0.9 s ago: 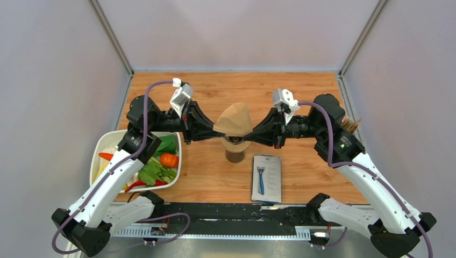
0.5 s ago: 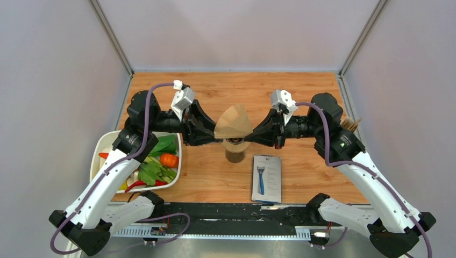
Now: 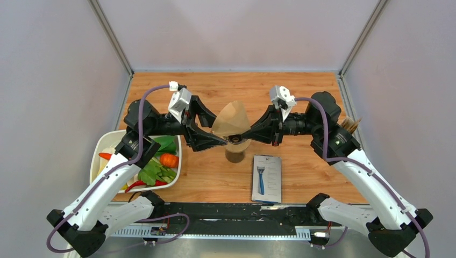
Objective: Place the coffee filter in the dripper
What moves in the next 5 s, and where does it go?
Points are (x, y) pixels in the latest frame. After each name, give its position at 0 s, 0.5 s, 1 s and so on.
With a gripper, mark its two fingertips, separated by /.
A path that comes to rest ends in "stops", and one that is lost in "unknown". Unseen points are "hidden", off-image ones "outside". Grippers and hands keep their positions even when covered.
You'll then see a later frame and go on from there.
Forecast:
brown paper coffee filter: (232, 120) (236, 127) (237, 129) (236, 133) (237, 130) (235, 129) (234, 134) (235, 125) (237, 116) (236, 121) (236, 130)
robot's left gripper: (228, 125)/(227, 141) (230, 130)/(230, 130) (231, 133)/(231, 133) (230, 136)/(230, 136) (228, 133)/(228, 133) (219, 122)/(218, 135) (218, 120)/(217, 137) (228, 125)/(228, 125) (227, 115)/(227, 115) (227, 118)/(227, 118) (224, 119)/(232, 126)
robot's right gripper: (242, 134)/(242, 134) (243, 144)/(242, 126) (241, 133)/(241, 120) (240, 127)/(240, 118) (245, 145)/(244, 133) (247, 139)/(247, 139) (247, 140)/(247, 140) (245, 142)/(245, 132) (260, 131)/(268, 110) (262, 120)/(268, 110) (261, 119)/(265, 115)

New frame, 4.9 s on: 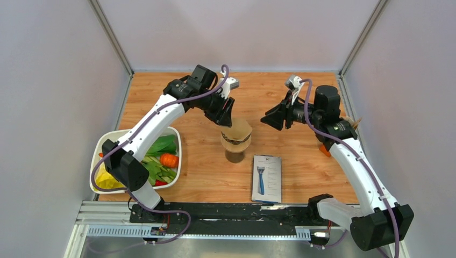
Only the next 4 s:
robot's left gripper: (225, 121)/(232, 126) (216, 121)/(218, 122) (225, 127)/(225, 127) (228, 127)/(228, 127) (229, 128)/(229, 128) (229, 130)/(229, 130) (228, 125)/(230, 126) (223, 116)/(227, 122) (191, 111)/(200, 119)
robot's right gripper: (261, 119)/(265, 113) (259, 125)/(261, 122) (251, 125)/(252, 123) (246, 130)/(247, 128) (244, 133)/(246, 131) (244, 135)/(245, 133) (243, 132)/(244, 128) (244, 130)/(249, 114) (276, 108)/(293, 93)

